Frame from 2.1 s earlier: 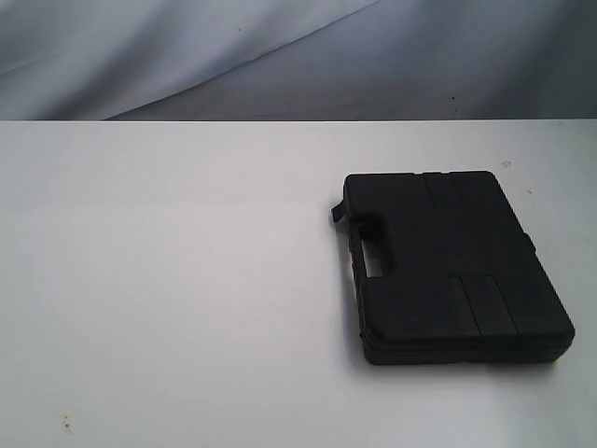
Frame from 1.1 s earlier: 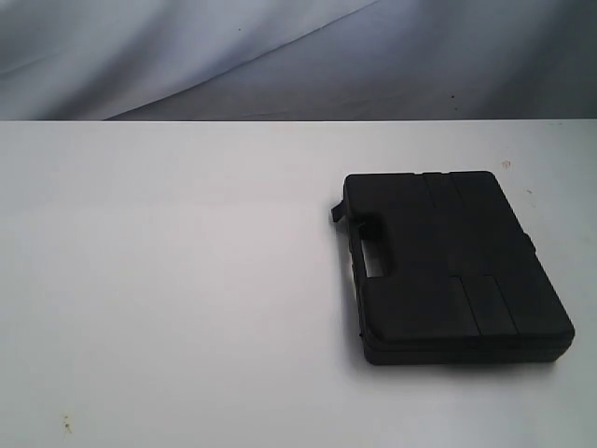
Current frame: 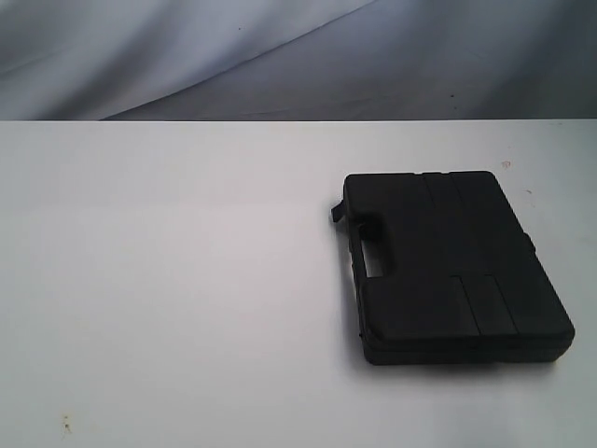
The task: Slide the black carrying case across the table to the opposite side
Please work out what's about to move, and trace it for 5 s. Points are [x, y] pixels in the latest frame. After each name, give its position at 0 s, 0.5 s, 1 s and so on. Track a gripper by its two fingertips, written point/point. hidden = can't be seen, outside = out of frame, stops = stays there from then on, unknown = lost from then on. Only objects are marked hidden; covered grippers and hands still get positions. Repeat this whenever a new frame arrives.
robot's right gripper: outside [552, 215]/[552, 215] [490, 223]/[490, 223] [469, 182]/[469, 182] [435, 184]/[435, 184] [367, 242]/[367, 242] [344, 254]/[369, 251] [335, 245]/[367, 243] [336, 258]/[367, 256] [343, 256]/[361, 255] [343, 256]/[361, 255]

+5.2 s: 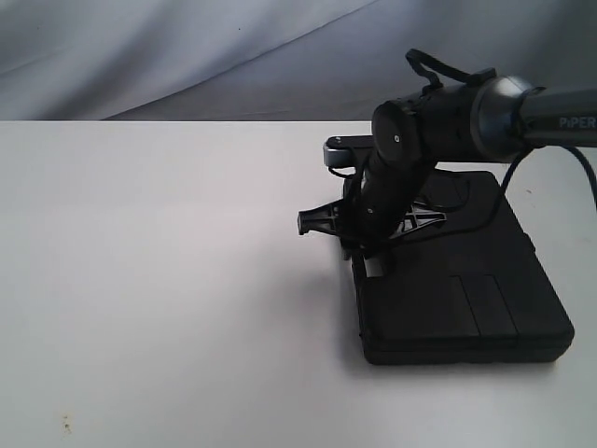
black carrying case: [451, 263] [451, 263] [406, 257] [361, 252] [324, 248] [322, 245] [328, 238] stops
robot's right gripper: [342, 256]/[363, 255] [342, 268]/[365, 266] [343, 267]/[358, 266] [279, 259]/[292, 259] [223, 258]/[236, 258] [228, 251]/[241, 251] [239, 235]/[251, 236] [239, 233]/[255, 234] [239, 223]/[258, 224] [244, 179]/[264, 177] [249, 92]/[260, 86]

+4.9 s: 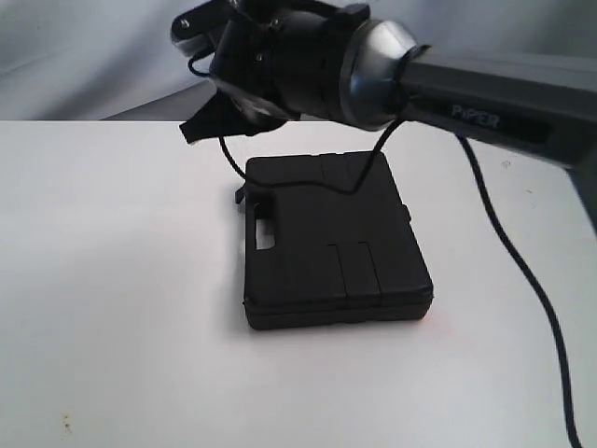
robot's right gripper: [254, 116]/[264, 111] [243, 36]/[249, 32] outside outside outside outside outside outside outside outside outside

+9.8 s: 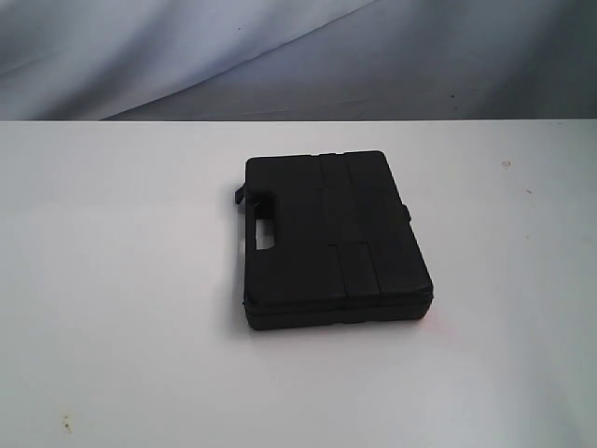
black carrying case: [331, 236] [331, 236] [331, 236] [331, 236] [331, 236] [331, 236] [331, 236] [331, 236] [319, 237] [300, 237] [257, 239]
robot's left gripper: outside outside [114, 183]/[114, 183] [191, 194]/[191, 194] [251, 218]/[251, 218] [242, 215]/[261, 214] [242, 234]/[265, 231] [244, 242]/[266, 239] [245, 239]/[258, 238] [225, 234]/[237, 235] [185, 219]/[198, 221]

